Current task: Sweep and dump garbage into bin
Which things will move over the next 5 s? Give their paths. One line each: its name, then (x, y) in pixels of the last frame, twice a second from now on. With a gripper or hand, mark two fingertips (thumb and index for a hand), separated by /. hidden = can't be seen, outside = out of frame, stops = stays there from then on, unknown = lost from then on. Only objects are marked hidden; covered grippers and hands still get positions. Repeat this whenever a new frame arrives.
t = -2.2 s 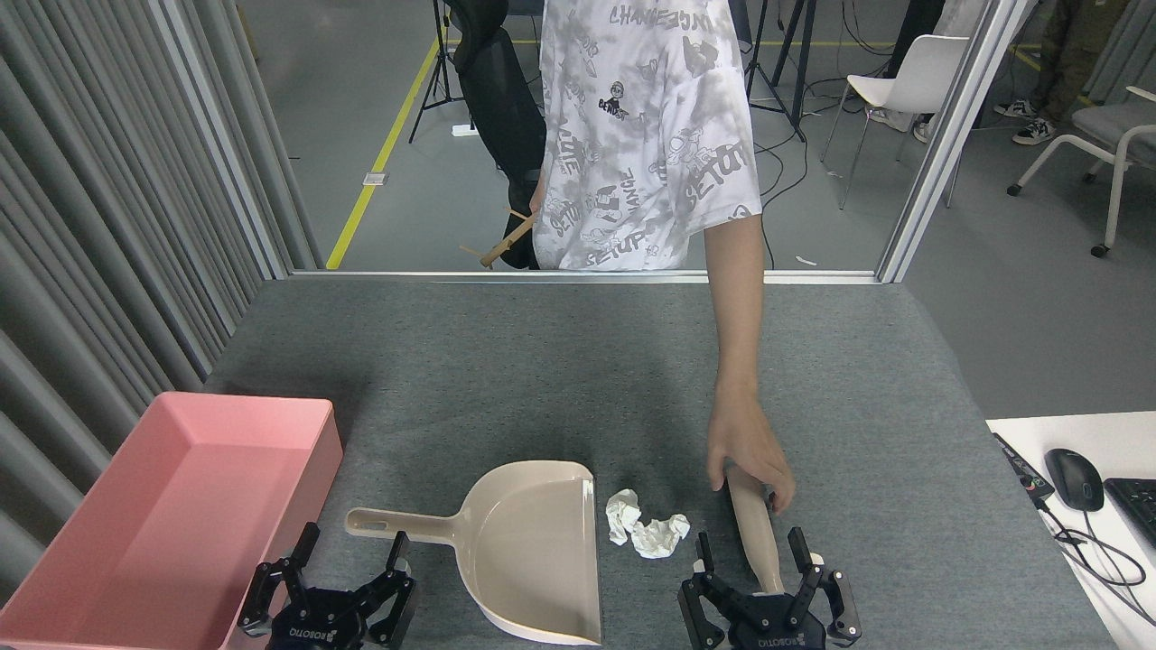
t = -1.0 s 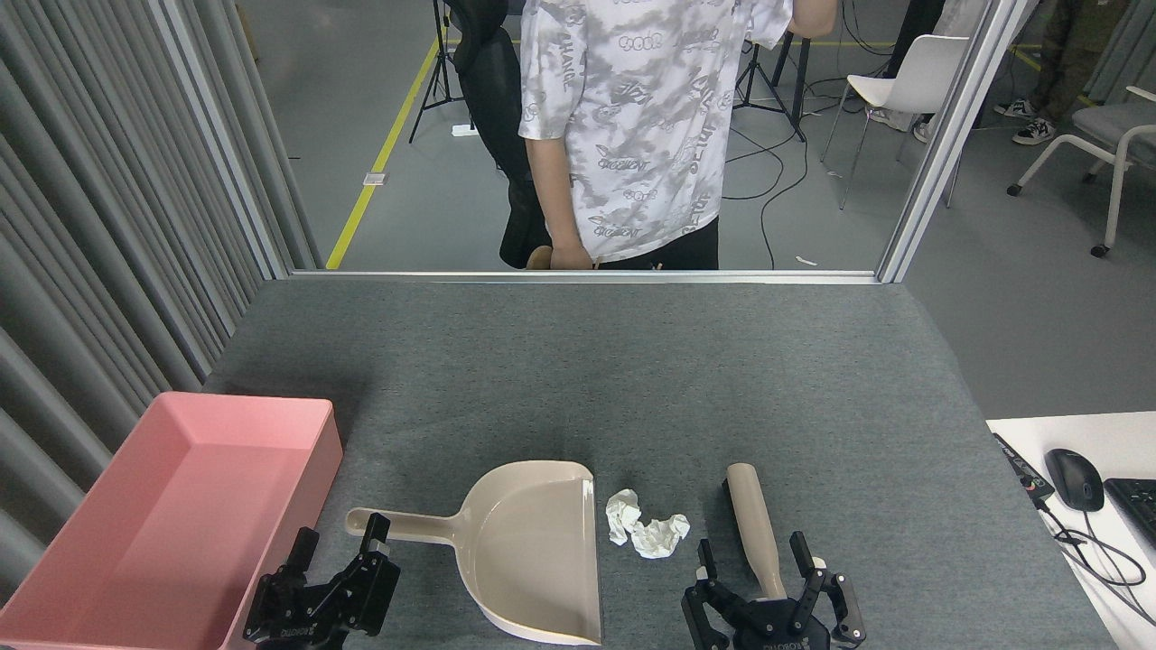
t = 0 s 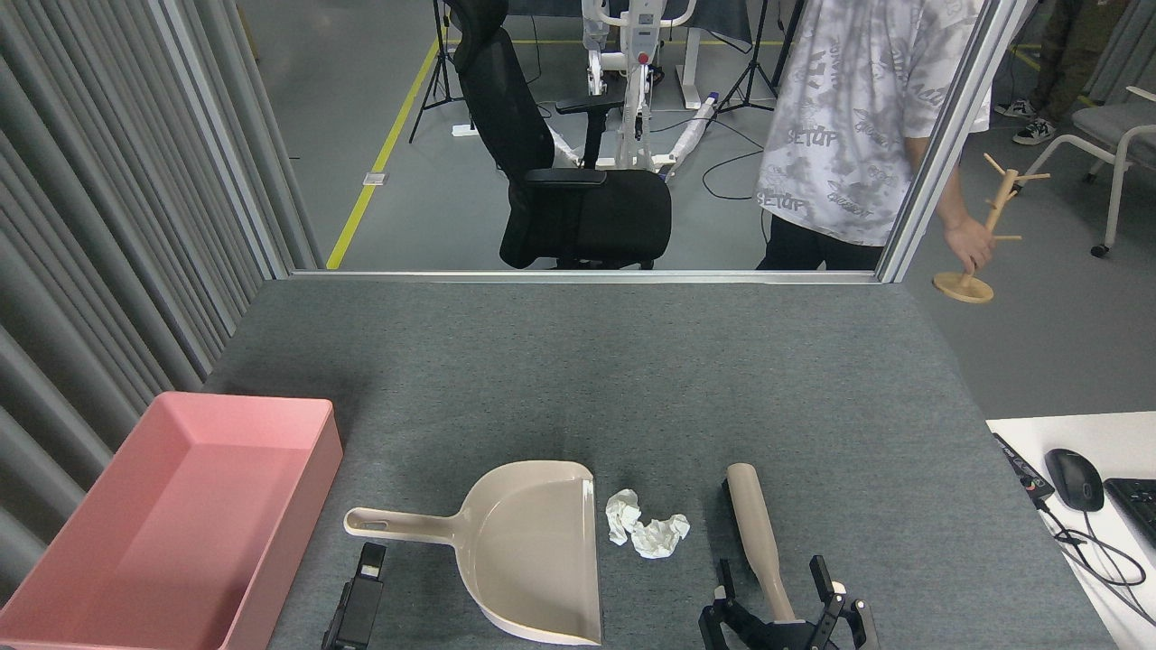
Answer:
human hand on the left: (984, 258)/(972, 273) (1142, 206)/(1151, 226) outside (1010, 195)/(1017, 215) outside outside outside outside outside outside outside
robot's left gripper: (366, 586)/(383, 551) (373, 560)/(390, 526) (365, 541)/(382, 506) (367, 540)/(383, 504) (370, 537)/(387, 501) (375, 534)/(391, 497) (374, 515)/(390, 479) (381, 495)/(389, 477) (385, 483)/(388, 478) stops
robot's right gripper: (806, 555)/(720, 559) (816, 572)/(730, 573) (816, 593)/(730, 597) (838, 644)/(749, 639) outside outside outside/(732, 646) (812, 645)/(729, 636) (812, 644)/(729, 635) (807, 632)/(725, 623) (791, 625)/(732, 619)

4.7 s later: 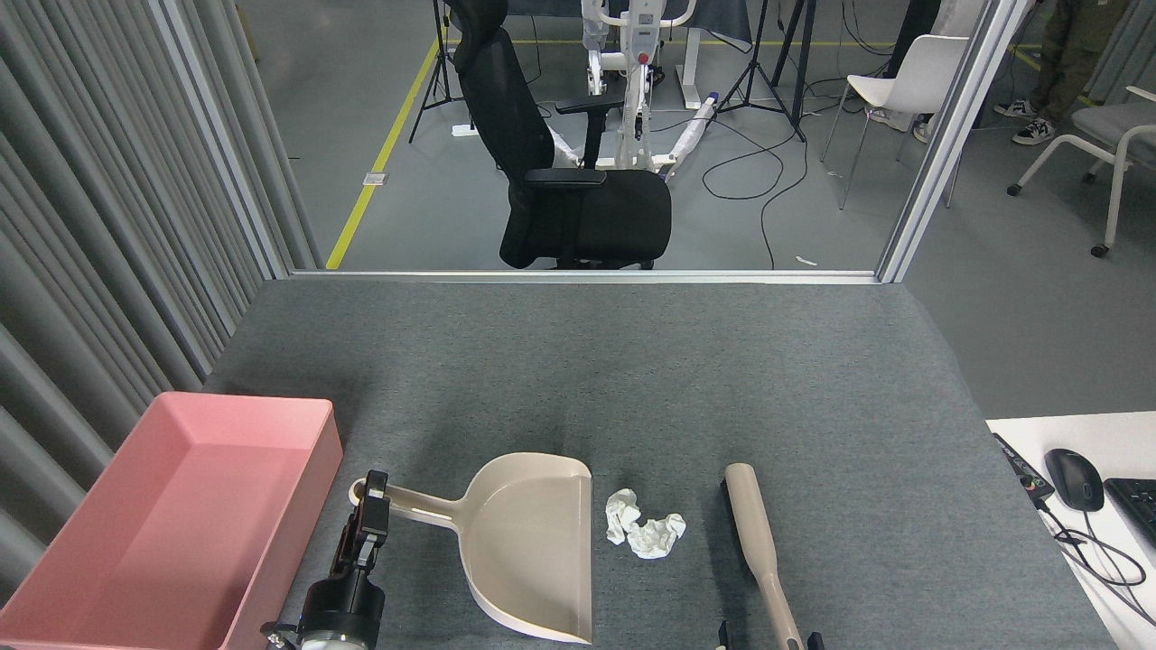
beige hand brush: (759, 551) (755, 552) (753, 550) (736, 551) (688, 563) (592, 546) (577, 505) (719, 511) (855, 509) (848, 529) (789, 551)
crumpled white paper: (621, 516) (621, 516) (621, 516) (621, 516) (620, 515) (547, 513) stops
crumpled white paper: (656, 536) (656, 536) (656, 536) (651, 537) (638, 540) (553, 541) stops
robot's right gripper: (804, 629)/(724, 620) (785, 623)/(750, 619) (766, 626)/(766, 626) (759, 624)/(759, 624) (715, 642)/(715, 642) (629, 632)/(629, 632) (582, 583)/(582, 583) (740, 577)/(740, 577) (886, 574)/(885, 574) (988, 580)/(908, 577) (1001, 582)/(920, 578)

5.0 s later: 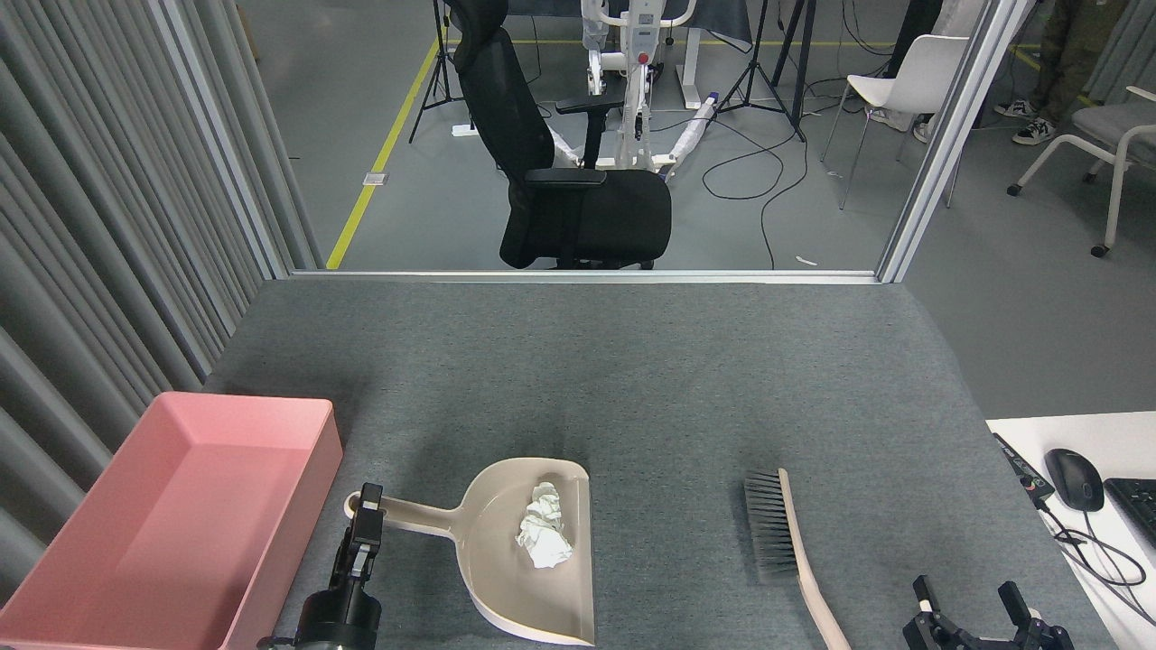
beige dustpan: (508, 545) (504, 538) (502, 517) (469, 470) (414, 424) (273, 385) (127, 367) (34, 366) (5, 361) (87, 356) (295, 395)
crumpled white paper: (540, 509) (540, 500) (540, 477) (508, 431) (449, 384) (311, 346) (173, 329) (96, 342) (179, 417) (237, 464) (237, 468)
crumpled white paper: (546, 545) (546, 536) (546, 515) (512, 467) (457, 420) (318, 381) (179, 366) (101, 386) (177, 485) (231, 536) (229, 536)
robot's left gripper: (379, 498)/(383, 490) (373, 490)/(375, 481) (366, 477)/(366, 468) (347, 451)/(344, 439) (263, 419)/(256, 407) (105, 393)/(95, 379) outside outside outside outside (128, 317)/(122, 301)

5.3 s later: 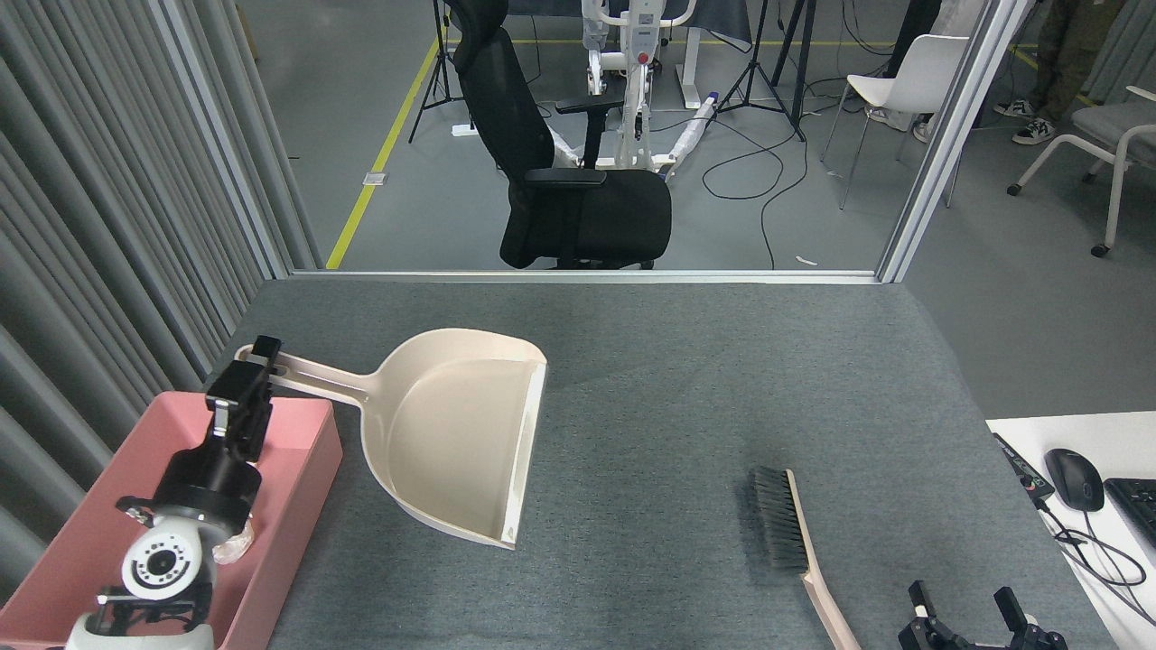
beige dustpan: (430, 428) (540, 481) (568, 514) (577, 532) (580, 538) (582, 544) (581, 551) stops
robot's left gripper: (285, 359)/(283, 345) (435, 401)/(441, 388) (459, 430)/(468, 417) (466, 445)/(477, 432) (451, 462)/(482, 436) (443, 480)/(487, 451) (436, 501)/(492, 481) (418, 530)/(476, 512) (356, 538)/(426, 534) (297, 519)/(378, 525) (308, 514)/(391, 521)
robot's right gripper: (999, 587)/(917, 582) (1003, 591)/(921, 586) (1004, 600)/(922, 594) (1005, 606)/(922, 600) (1007, 606)/(924, 599) (1007, 606)/(924, 599) (1008, 604)/(925, 598) (1008, 604)/(925, 598) (1007, 603)/(924, 597) (989, 594)/(906, 594) (874, 557)/(793, 555)

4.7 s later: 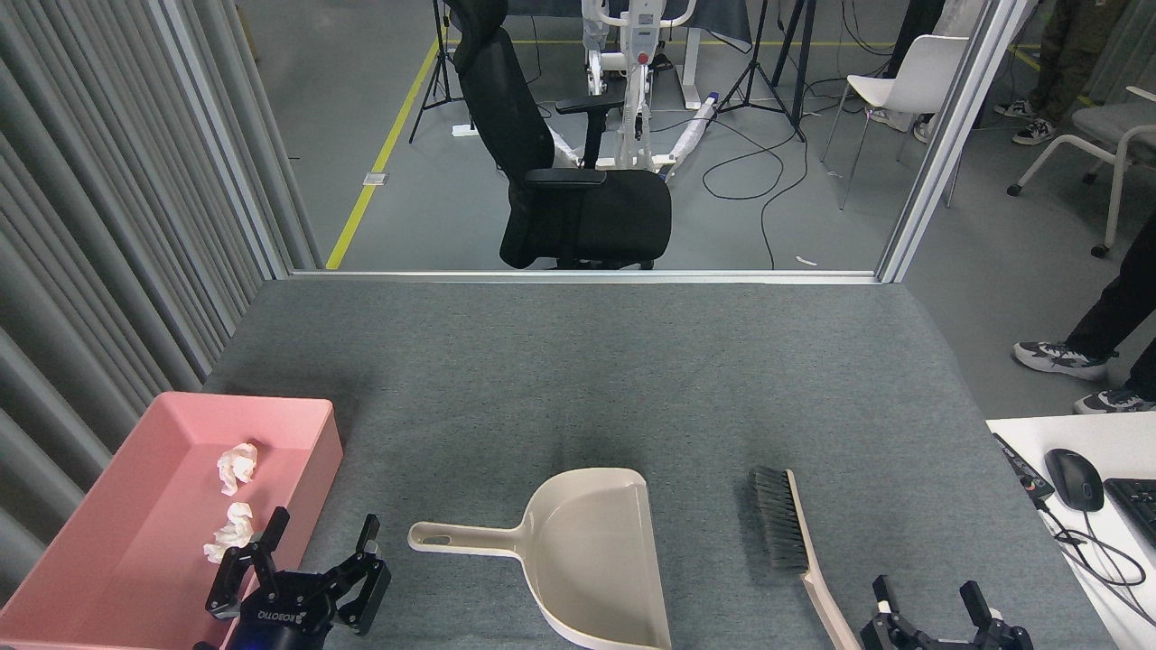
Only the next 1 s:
robot's right gripper: (959, 580)/(876, 576) (827, 544)/(747, 546) (796, 536)/(713, 544)

